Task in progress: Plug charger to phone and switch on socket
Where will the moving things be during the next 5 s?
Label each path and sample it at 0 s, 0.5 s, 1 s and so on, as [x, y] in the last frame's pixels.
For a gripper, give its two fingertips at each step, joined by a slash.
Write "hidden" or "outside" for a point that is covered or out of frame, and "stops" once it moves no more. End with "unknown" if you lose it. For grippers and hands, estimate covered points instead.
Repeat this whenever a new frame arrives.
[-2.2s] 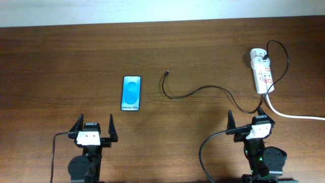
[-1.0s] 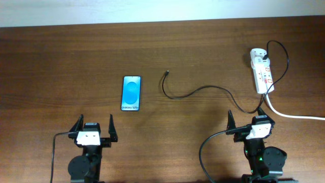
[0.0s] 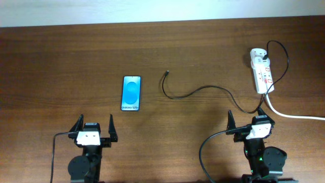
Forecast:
smartphone with blue screen: [131, 93] [131, 93] [131, 93] [131, 93] [131, 93] [131, 93] [131, 93] [131, 93] [131, 93] [133, 90] [140, 82]
robot's left gripper: [83, 116]/[110, 116] [83, 116]/[110, 116] [83, 116]/[110, 116] [83, 116]/[110, 116] [79, 104]/[109, 105] [96, 47]/[122, 52] [118, 62]/[141, 64] [119, 90]/[141, 89] [121, 91]/[143, 92] [122, 97]/[139, 96] [131, 79]/[148, 74]
robot's right gripper: [230, 111]/[257, 107] [230, 111]/[257, 107] [230, 111]/[257, 107] [230, 111]/[257, 107] [232, 109]/[260, 105] [238, 88]/[269, 82] [219, 83]/[241, 81] [216, 85]/[237, 85] stops

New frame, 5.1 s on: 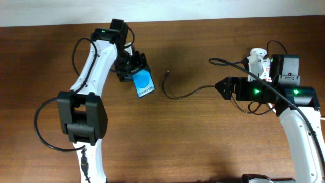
smartphone with blue screen: [142, 80] [155, 70] [154, 71] [149, 76] [152, 78] [162, 75] [171, 63] [170, 37] [169, 38] [154, 38] [128, 39]
robot's left gripper: [133, 79]/[149, 71] [153, 78]/[159, 59] [152, 79]/[158, 60] [142, 85]/[148, 68] [149, 86]/[155, 69] [148, 87]/[156, 68] [154, 61]/[164, 43] [162, 38]/[165, 28] [165, 36]/[166, 30] [161, 31]/[161, 31] [135, 31]/[135, 31]
robot's right gripper: [216, 85]/[237, 85] [216, 85]/[237, 85] [210, 76]/[230, 80] [161, 71]/[172, 76] [154, 77]/[160, 79] [157, 78]/[157, 78] [183, 53]/[183, 53] [172, 38]/[172, 38] [169, 40]/[169, 40] [168, 30]/[169, 47] [180, 55]/[197, 65]

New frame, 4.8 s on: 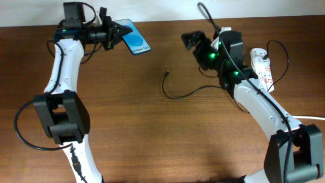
smartphone with blue screen: [132, 37] [123, 43] [134, 47] [142, 48] [148, 46] [148, 43] [148, 41] [147, 40] [147, 40] [145, 40] [146, 54]
black charging cable: [230, 93] [230, 93] [230, 93] [234, 92] [237, 91] [226, 90] [217, 89] [217, 89] [217, 89] [215, 90] [213, 96]
robot's left gripper: [132, 31]/[132, 31] [119, 34]/[119, 33] [137, 42]/[137, 41] [138, 42]/[138, 42] [150, 39]/[150, 39] [149, 34]/[149, 34] [149, 34]/[149, 33] [149, 33]/[149, 33] [149, 32]/[149, 32] [147, 32]/[147, 32] [150, 47]/[150, 47]
robot's right gripper: [182, 36]/[194, 50] [166, 64]/[184, 71] [163, 72]/[169, 76] [174, 70]/[174, 70] [191, 75]/[191, 75] [150, 80]/[150, 80] [151, 76]/[151, 76] [152, 73]/[152, 74] [151, 71]/[151, 71] [153, 71]/[154, 71] [190, 61]/[201, 70]

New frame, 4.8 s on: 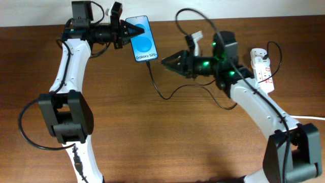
smartphone with blue screen: [142, 39] [152, 77] [149, 80] [147, 82] stops
black charging cable: [210, 93] [217, 101] stops
robot's left gripper: [143, 31]/[143, 31] [154, 70]/[154, 70] [148, 77]/[158, 71] [122, 75]/[142, 71] [103, 33]/[129, 28] stops
robot's right gripper: [162, 63]/[167, 66] [201, 77]/[219, 85] [199, 80]/[218, 86] [199, 78]/[219, 83] outside [289, 63]/[305, 78] [272, 64]/[289, 76] [271, 66]/[287, 79] [271, 64]/[287, 77] [278, 60]/[295, 74] [274, 11]/[304, 17]

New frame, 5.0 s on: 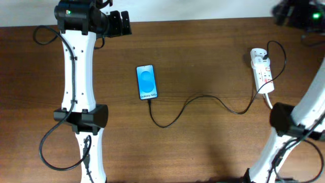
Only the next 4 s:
robot's left gripper: [103, 33]/[129, 28] [103, 33]/[128, 28] [103, 33]/[128, 28] [103, 33]/[128, 28] [102, 37]/[128, 32] [81, 81]/[110, 78] [77, 113]/[106, 111] [78, 117]/[106, 115] [78, 117]/[106, 115]
robot's right gripper: [274, 11]/[304, 17] [230, 119]/[257, 116] [232, 105]/[260, 102] [235, 109]/[262, 109] stops

